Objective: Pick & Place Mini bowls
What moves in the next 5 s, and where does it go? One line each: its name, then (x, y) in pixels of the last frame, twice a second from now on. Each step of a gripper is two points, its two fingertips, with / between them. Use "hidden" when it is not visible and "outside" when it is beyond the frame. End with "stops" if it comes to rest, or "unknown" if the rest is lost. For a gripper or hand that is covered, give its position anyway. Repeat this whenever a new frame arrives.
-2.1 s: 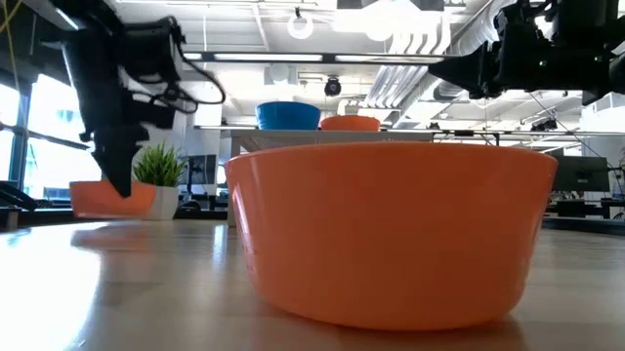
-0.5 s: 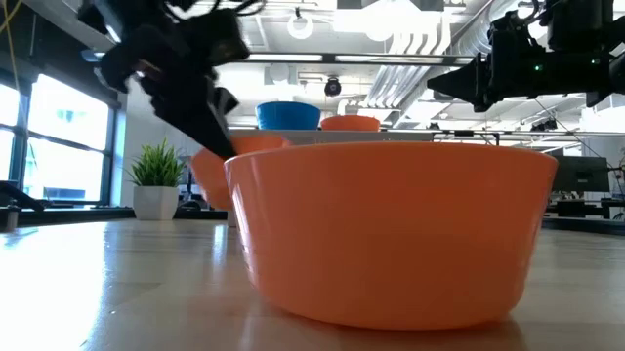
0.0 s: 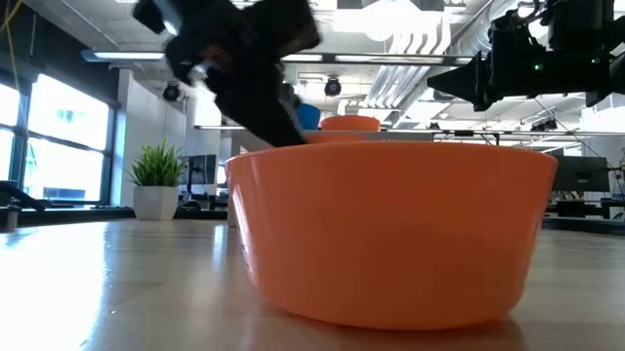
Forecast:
small orange bowl: (317, 172) hidden hidden hidden hidden hidden hidden hidden hidden (391, 86) (381, 53)
robot's left gripper: (314, 162)/(314, 162) (344, 165)/(343, 165) (341, 152)/(337, 151) (315, 113)/(315, 113) (255, 103)/(255, 103) (222, 126)/(222, 126) (219, 137)/(219, 137) (218, 138)/(218, 138) (218, 136)/(218, 136) (219, 133)/(219, 133) (220, 129)/(220, 129)
robot's right gripper: (427, 81)/(427, 81) (428, 80)/(428, 80) (428, 80)/(428, 80) (428, 80)/(428, 80) (423, 81)/(423, 81) (432, 108)/(428, 109) (423, 156)/(403, 156) (420, 218)/(401, 213) (424, 213)/(421, 213) (412, 79)/(412, 79) (383, 21)/(383, 21)

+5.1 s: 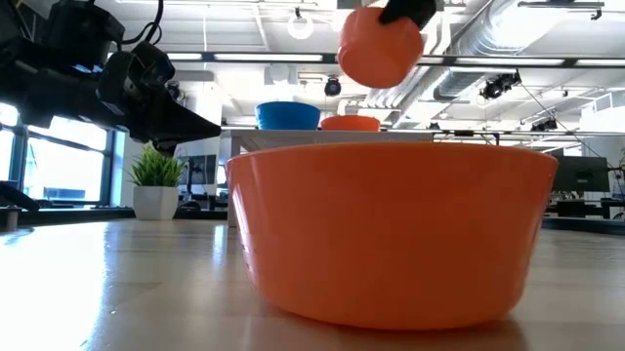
small orange bowl: (380, 48) (354, 85) (352, 108) (352, 112) (351, 115) (351, 117) (351, 120) stops
robot's left gripper: (220, 129)/(220, 129) (219, 131)/(219, 131) (219, 131)/(219, 131) (219, 131)/(219, 131) (219, 130)/(219, 130) (219, 130)/(219, 130) (219, 130)/(219, 130) (218, 133)/(218, 133) (212, 134)/(212, 134) (206, 129)/(206, 129) (220, 118)/(220, 118)
robot's right gripper: (379, 25)/(379, 25) (348, 77)/(348, 77) (349, 103)/(349, 104) (349, 107)/(349, 107) (348, 106)/(348, 107) (348, 100)/(348, 101) (344, 106)/(344, 106) (350, 85)/(350, 85) (339, 70)/(339, 70) (359, 61)/(359, 61) (428, 67)/(428, 67)

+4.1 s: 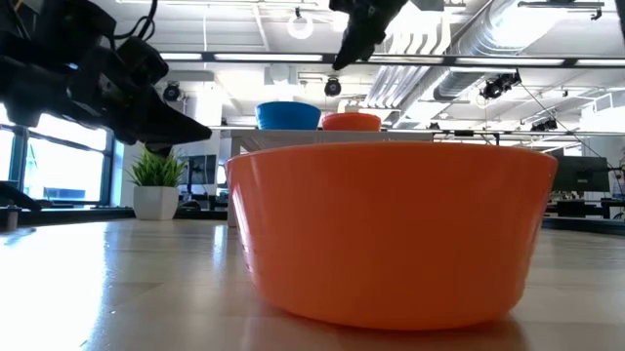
small blue bowl: hidden hidden hidden hidden hidden hidden (64, 184) (177, 184) (175, 196) (174, 208) (173, 213)
robot's left gripper: (209, 131)/(209, 131) (207, 127)/(207, 127) (203, 129)/(203, 129) (71, 129)/(68, 128) outside outside (121, 173)/(121, 173) (189, 180)/(188, 180) (192, 186)/(192, 186) (189, 200)/(187, 199) (208, 140)/(208, 139)
robot's right gripper: (335, 69)/(335, 69) (376, 57)/(376, 57) (440, 63)/(440, 63) (453, 47)/(453, 47) (453, 51)/(453, 51) (452, 53)/(452, 53) (450, 54)/(450, 54) (449, 57)/(449, 57) stops

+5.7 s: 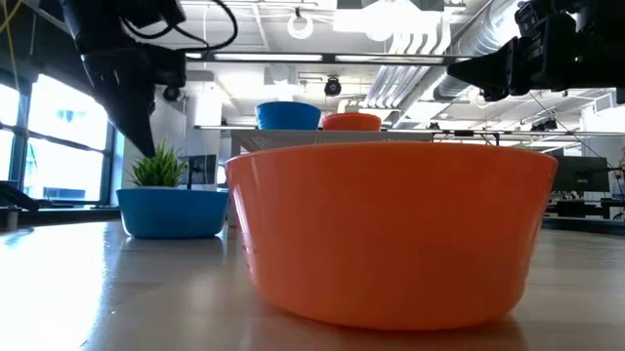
small blue bowl: (173, 213) (173, 213) (175, 213) (162, 209) (192, 131) (245, 60) (275, 73) (284, 98) (284, 108) stops
robot's left gripper: (151, 156)/(151, 155) (153, 175)/(149, 172) (159, 182)/(145, 178) (136, 219)/(130, 220) (177, 126)/(176, 126) (259, 24)/(259, 24) (290, 65)/(290, 65) (294, 101)/(294, 101) (287, 106)/(288, 105) (285, 104)/(286, 102) (287, 84)/(287, 81)
robot's right gripper: (448, 69)/(448, 69) (446, 74)/(446, 74) (446, 77)/(446, 77) (446, 81)/(446, 81) (446, 83)/(446, 83) stops

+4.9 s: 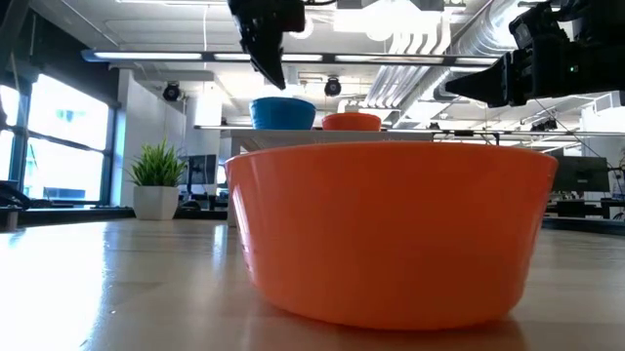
small blue bowl: (282, 112) (282, 112) (282, 112) (282, 112) (282, 112) (282, 112) (269, 106) (258, 100) (270, 105) (282, 109) (284, 110)
small blue bowl: (283, 116) (283, 116) (283, 116) (283, 116) (283, 116) (283, 116) (271, 109) (262, 103) (272, 108) (282, 114) (284, 115)
robot's left gripper: (284, 90)/(284, 88) (284, 102)/(284, 102) (288, 131)/(288, 131) (285, 130)/(285, 130) (285, 109)/(285, 109) (277, 101)/(277, 101) (261, 114)/(261, 114) (253, 126)/(253, 126) (265, 100)/(265, 100) (261, 87)/(261, 87) (248, 72)/(248, 72)
robot's right gripper: (445, 86)/(445, 86) (445, 86)/(445, 86) (445, 86)/(445, 86) (445, 86)/(445, 86) (445, 91)/(445, 91) (446, 109)/(446, 109) (446, 147)/(446, 147) (442, 132)/(442, 132) (442, 131)/(442, 131) (439, 112)/(439, 112) (439, 103)/(438, 106)

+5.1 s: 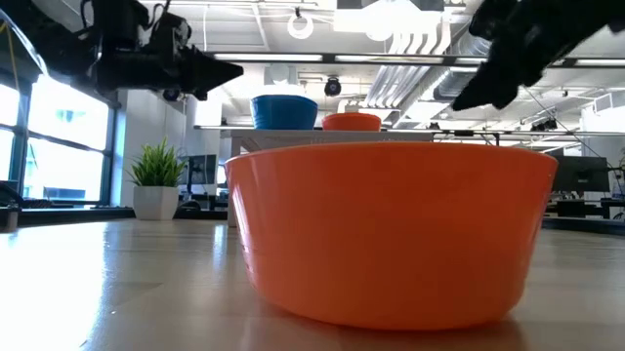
robot's left gripper: (244, 68)/(244, 68) (240, 79)/(240, 79) (240, 80)/(240, 80) (239, 82)/(239, 82) (239, 80)/(239, 80) (241, 89)/(241, 89) (256, 82)/(256, 82) (289, 80)/(289, 80) (325, 123)/(324, 122) (366, 167)/(355, 171) (369, 182)/(357, 190)
robot's right gripper: (454, 104)/(452, 108) outside outside outside (451, 186)/(451, 186) (423, 199)/(426, 203) (437, 119)/(436, 120) (469, 97)/(468, 98) (474, 87)/(474, 87) (473, 92)/(473, 92) (472, 95)/(472, 95)

